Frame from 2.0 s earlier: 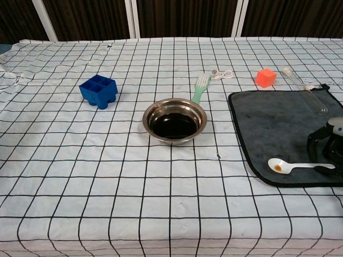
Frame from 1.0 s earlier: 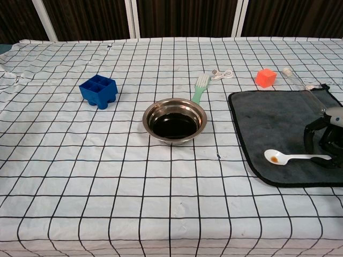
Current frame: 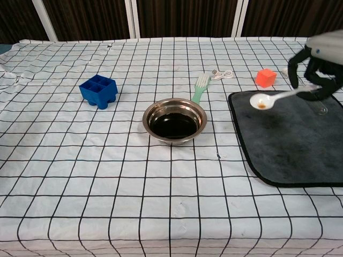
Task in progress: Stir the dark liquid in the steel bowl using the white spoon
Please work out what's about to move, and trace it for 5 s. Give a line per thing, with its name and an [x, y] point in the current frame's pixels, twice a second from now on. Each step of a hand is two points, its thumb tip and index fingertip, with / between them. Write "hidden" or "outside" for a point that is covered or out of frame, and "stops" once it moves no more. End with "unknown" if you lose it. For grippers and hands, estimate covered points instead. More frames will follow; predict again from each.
white plastic spoon: [280, 97] [238, 73] [201, 66] [182, 78] [173, 95] [174, 106] [173, 114] [177, 111] [189, 104] [191, 109] [185, 116]
five-fingered robot hand: [299, 95]/[295, 86] [255, 67]/[252, 59] [218, 56]/[215, 48] [199, 65]/[195, 58] [191, 80]/[187, 73] [191, 91]/[188, 85] [190, 99]/[186, 93] [194, 97]/[190, 91] [206, 90]/[203, 85] [209, 93]/[205, 88] [202, 100]/[198, 95]

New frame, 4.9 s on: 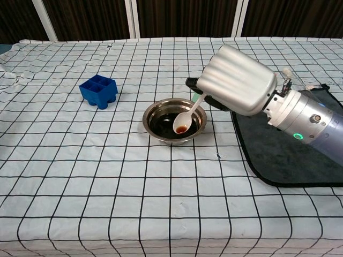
white plastic spoon: [188, 115] [172, 118] [161, 119] [169, 111] [177, 110] [172, 120] [169, 123] [169, 118] [179, 113] [185, 111] [184, 119]
five-fingered robot hand: [206, 99]/[202, 94] [188, 104]/[184, 99] [176, 107]/[171, 101] [184, 100]/[179, 94] [192, 98]/[188, 93] [189, 105]/[183, 100] [185, 108]/[180, 102] [184, 105]/[179, 99] [195, 100]/[190, 94] [202, 97]/[197, 92] [201, 104]/[196, 100]

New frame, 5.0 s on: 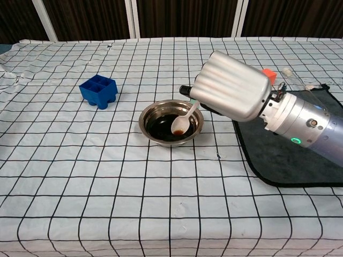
white plastic spoon: [184, 119] [170, 126] [163, 122] [175, 113] [187, 114] [186, 122] [173, 124] [174, 117] [177, 114] [179, 119] [178, 122]
five-fingered robot hand: [201, 104]/[196, 100] [187, 112]/[181, 106] [180, 110]/[174, 104] [190, 102]/[185, 96] [204, 102]/[199, 97] [203, 108]/[199, 102] [191, 110]/[186, 104] [191, 105]/[186, 99] [192, 102]/[188, 97] [192, 105]/[187, 100] [196, 99]/[181, 86]

